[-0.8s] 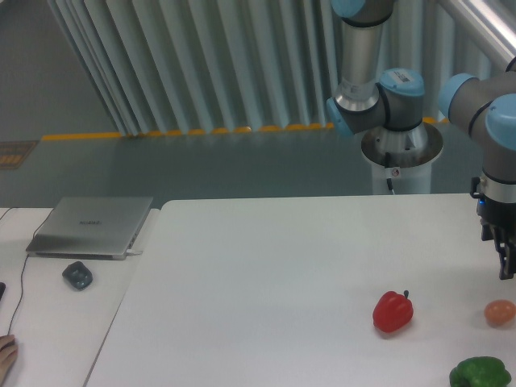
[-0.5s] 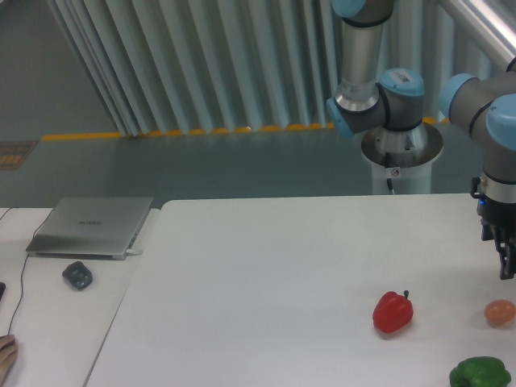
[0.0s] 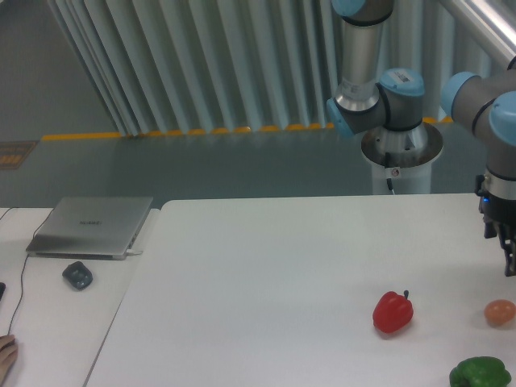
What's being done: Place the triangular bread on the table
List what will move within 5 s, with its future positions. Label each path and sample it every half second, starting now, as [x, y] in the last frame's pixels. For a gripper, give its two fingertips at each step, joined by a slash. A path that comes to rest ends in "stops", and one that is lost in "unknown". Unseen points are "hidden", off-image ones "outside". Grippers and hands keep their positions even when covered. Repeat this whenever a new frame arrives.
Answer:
triangular bread: hidden hidden hidden hidden hidden hidden hidden hidden [514, 240] [484, 240] [436, 242]
gripper: [510, 274]/[490, 239] outside/[503, 231] outside outside outside outside outside outside outside [493, 235]/[493, 235] [454, 223]/[454, 223]

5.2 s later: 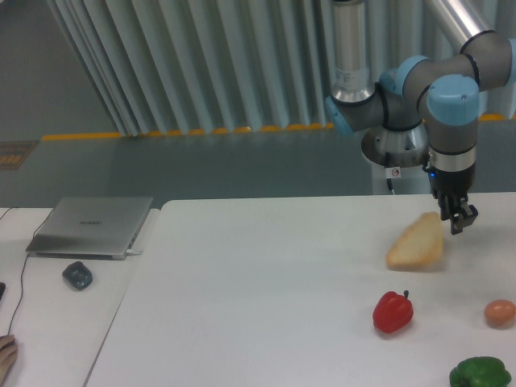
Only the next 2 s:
triangular bread: [418, 244] [426, 236] stops
gripper: [458, 233]/[446, 217] [472, 237]/[447, 209] outside/[496, 211] outside outside

